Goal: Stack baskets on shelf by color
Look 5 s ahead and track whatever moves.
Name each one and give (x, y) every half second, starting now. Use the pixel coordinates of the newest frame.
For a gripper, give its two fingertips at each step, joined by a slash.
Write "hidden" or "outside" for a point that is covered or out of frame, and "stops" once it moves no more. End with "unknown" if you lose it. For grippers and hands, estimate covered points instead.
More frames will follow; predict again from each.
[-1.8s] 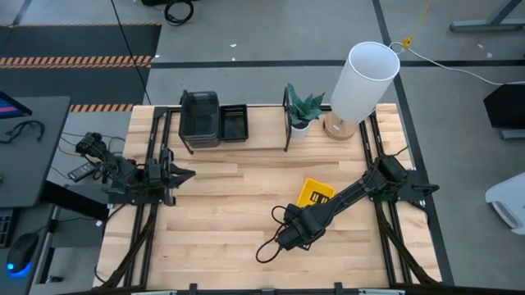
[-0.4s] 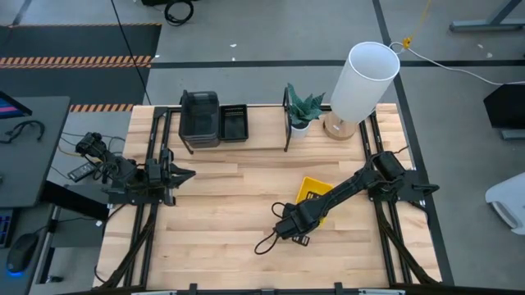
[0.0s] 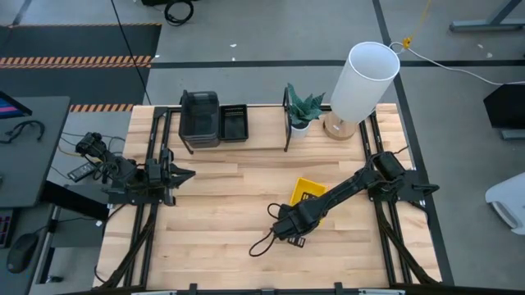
yellow plastic basket: (306, 200) (286, 199) (272, 187) (270, 157) (269, 128) stops
robot's right gripper: (302, 222)/(302, 221) (282, 223)/(282, 222) (269, 211)/(269, 210) (259, 175)/(259, 175) (263, 146)/(263, 145) (269, 144)/(270, 143) (265, 149)/(266, 142) (256, 145)/(258, 133) (259, 150)/(260, 138) (283, 150)/(286, 139) (310, 156)/(314, 148)

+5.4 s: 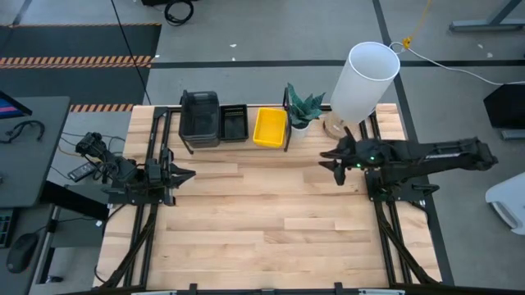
robot's right gripper: (318, 163)/(321, 155) (323, 169)/(325, 162) stops

